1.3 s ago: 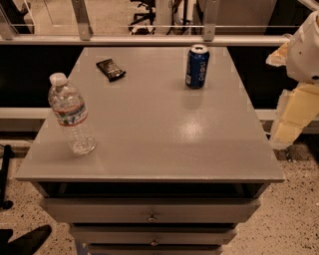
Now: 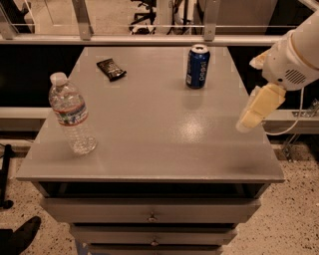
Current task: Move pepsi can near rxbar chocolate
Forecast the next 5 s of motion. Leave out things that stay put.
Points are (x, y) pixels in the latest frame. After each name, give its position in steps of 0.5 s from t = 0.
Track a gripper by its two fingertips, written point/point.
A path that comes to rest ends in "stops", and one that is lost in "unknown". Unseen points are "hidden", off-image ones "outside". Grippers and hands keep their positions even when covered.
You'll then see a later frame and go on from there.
blue pepsi can: (197, 67) (197, 67) (197, 67) (197, 67) (197, 67) (197, 67) (198, 65) (198, 63) (194, 58) (188, 52) (185, 51)
robot gripper with yellow fingers: (241, 127)/(251, 63) (229, 118)/(244, 60) (216, 108)/(237, 58) (207, 102)/(231, 56) (200, 98)/(226, 55) (194, 88)/(224, 50) (191, 78)/(214, 50) (189, 70)/(199, 54) (184, 63)/(190, 51) (178, 57)/(184, 46) (174, 56)/(181, 45)

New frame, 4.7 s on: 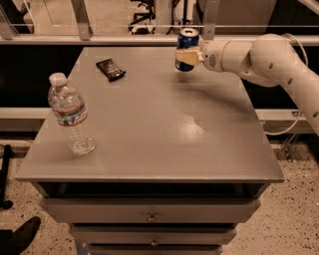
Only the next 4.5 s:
blue pepsi can: (186, 50) (182, 51) (166, 49) (150, 48) (141, 49) (138, 52) (135, 55) stops
robot gripper with yellow fingers: (176, 55)/(182, 44) (171, 56)/(178, 45) (156, 54)/(161, 43) (141, 53)/(145, 42) (132, 55)/(136, 44) (128, 57)/(133, 46) (125, 58)/(130, 47) (121, 62)/(130, 47) (116, 70)/(136, 43) (133, 68)/(156, 42)

